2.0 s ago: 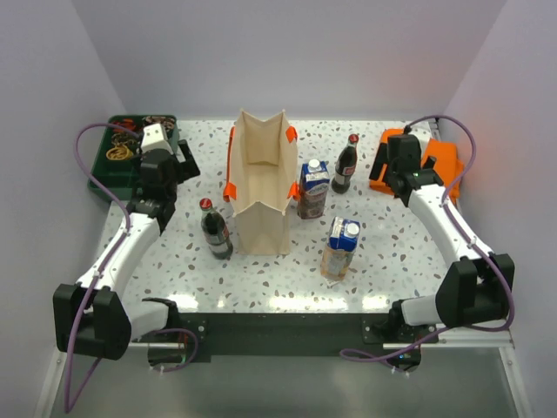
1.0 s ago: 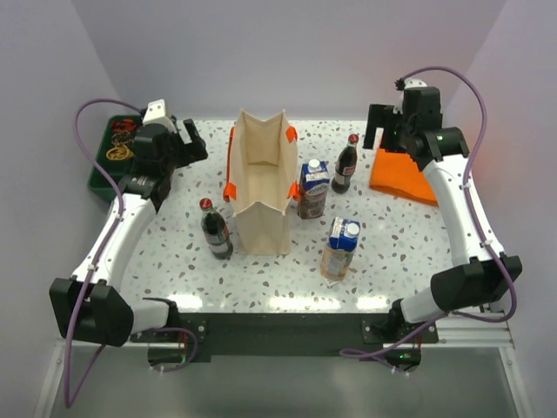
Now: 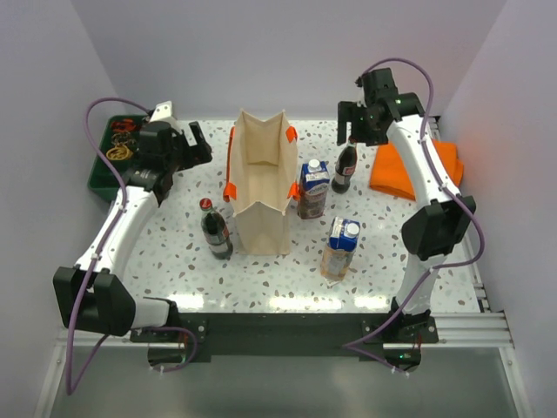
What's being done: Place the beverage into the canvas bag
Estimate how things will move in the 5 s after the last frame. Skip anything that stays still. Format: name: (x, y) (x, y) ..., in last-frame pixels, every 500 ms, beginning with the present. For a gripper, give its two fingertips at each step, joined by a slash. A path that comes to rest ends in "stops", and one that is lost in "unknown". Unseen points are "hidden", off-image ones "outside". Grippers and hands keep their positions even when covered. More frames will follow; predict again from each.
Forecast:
robot's right gripper: (338, 144)/(365, 145) (341, 147)/(364, 148) (344, 151)/(356, 152) (346, 151)/(357, 152) (347, 152)/(358, 152) (347, 150)/(358, 151) (346, 149)/(357, 150) (345, 150)/(356, 150) (346, 157)/(357, 157) (344, 161)/(360, 162) (344, 155)/(361, 155)

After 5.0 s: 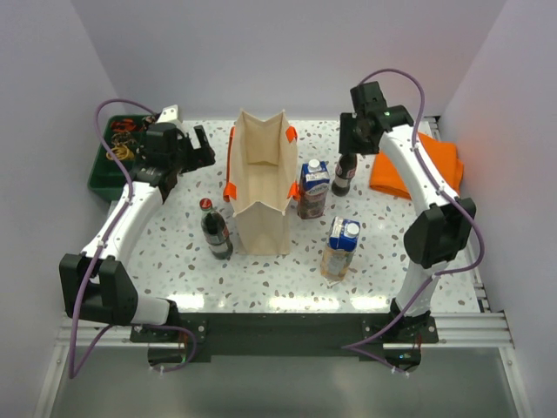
small cola bottle: (346, 167) (346, 167) (346, 167) (346, 167) (348, 159) (348, 143) (346, 130) (342, 115) (331, 105) (319, 88) (295, 89)
robot's left gripper: (184, 159)/(213, 153) (184, 159)/(213, 153) (184, 159)/(213, 153) (184, 159)/(213, 153) (184, 159)/(213, 153) (185, 156)/(213, 149) (185, 136)/(214, 131) (190, 136)/(219, 133) (200, 140)/(228, 140) (207, 139)/(234, 140) (218, 149)/(244, 150)
robot's right gripper: (344, 153)/(361, 154) (345, 147)/(358, 147) (346, 150)/(356, 151) (348, 150)/(356, 150) (350, 143)/(358, 143) (354, 119)/(363, 120) (352, 113)/(362, 113) (352, 99)/(361, 100) (345, 91)/(354, 91) (338, 74)/(346, 75) (322, 73)/(330, 74)

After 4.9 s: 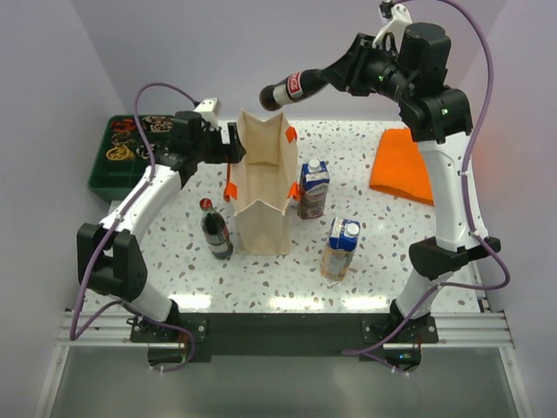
small cola bottle: (298, 86) (271, 109) (274, 129) (260, 146) (259, 144) (259, 145) stops
robot's left gripper: (218, 150)/(244, 151) (226, 142)/(235, 142) (232, 142)/(234, 142) (236, 142)/(237, 142) (239, 142)/(240, 142) (240, 141)/(240, 141) (238, 142)/(239, 142) (239, 141)/(239, 141) (238, 143)/(241, 143) (238, 144)/(241, 144) (232, 144)/(247, 144)
robot's right gripper: (323, 72)/(331, 73) (296, 91)/(304, 90) (286, 114)/(295, 113) (263, 131)/(271, 129) (258, 133)/(266, 130) (255, 137)/(263, 134) (257, 140)/(264, 137) (257, 140)/(264, 137) (255, 138)/(267, 132) (255, 127)/(273, 119) (251, 126)/(276, 115)

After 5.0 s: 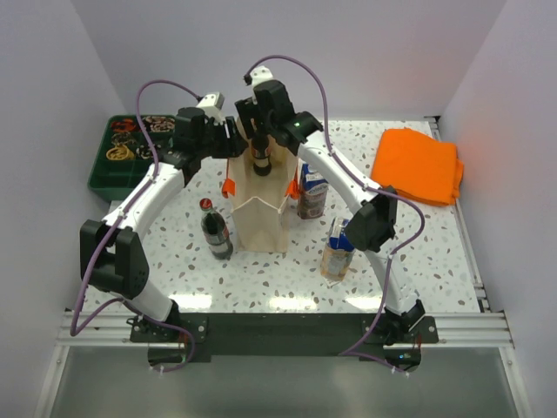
purple juice carton: (313, 189) (313, 189) (313, 189) (313, 189) (313, 189) (313, 189) (313, 189) (314, 189) (317, 187) (327, 191) (326, 154)
robot's left gripper: (232, 144)/(247, 144) (229, 144)/(250, 144) (226, 142)/(251, 142) (218, 143)/(244, 143) (214, 149)/(240, 149) (212, 156)/(238, 156) stops
robot's right gripper: (250, 125)/(276, 114) (256, 111)/(287, 99) (303, 122)/(338, 113) (304, 173)/(335, 166) (303, 175)/(334, 169) (300, 175)/(329, 171) (302, 182)/(329, 177) (302, 186)/(328, 181) (309, 183)/(324, 180) (319, 185)/(336, 181) (319, 147)/(337, 144)

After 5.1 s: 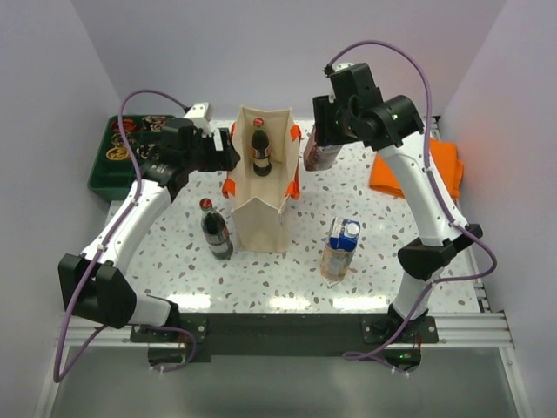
purple juice carton: (326, 143) (326, 132) (313, 105) (303, 92) (287, 117) (275, 141) (272, 151) (268, 154) (266, 158) (265, 162) (264, 164)
robot's left gripper: (213, 156)/(239, 157) (223, 157)/(236, 157) (223, 157)/(236, 158) (228, 158)/(232, 159) (229, 155)/(233, 155) (230, 153)/(233, 154) (231, 152)/(234, 153) (233, 153)/(236, 154) stops
robot's right gripper: (319, 137)/(338, 134) (320, 127)/(339, 124) (313, 101)/(332, 100) (310, 88)/(328, 87) (295, 108)/(312, 109) (276, 129)/(293, 129) (268, 141)/(285, 139) (261, 149)/(277, 146) (257, 152)/(273, 148) (256, 156)/(272, 152) (256, 159)/(271, 154)

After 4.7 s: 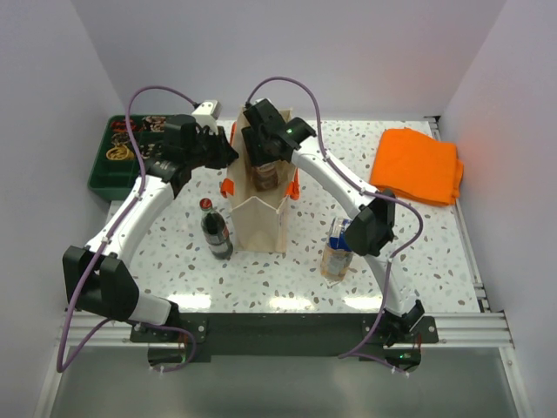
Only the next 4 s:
purple juice carton: (265, 165) (264, 163) (265, 167) (271, 187) stops
canvas bag with orange handles: (260, 179) (261, 178) (262, 177) (267, 178) (277, 181) (280, 182) stops
robot's left gripper: (234, 154)/(238, 154) (235, 155)/(238, 156) (235, 155)/(238, 155) (235, 155)/(238, 155) (237, 155)/(240, 156) (238, 156)/(239, 156) (234, 154)/(242, 156) (229, 139)/(247, 142) (206, 131)/(235, 133)
robot's right gripper: (256, 159)/(272, 154) (256, 159)/(271, 154) (255, 159)/(271, 154) (246, 141)/(270, 135) (247, 140)/(270, 134) (249, 128)/(274, 122) (269, 118)/(297, 113) (319, 122)/(347, 121) (341, 150)/(369, 149)

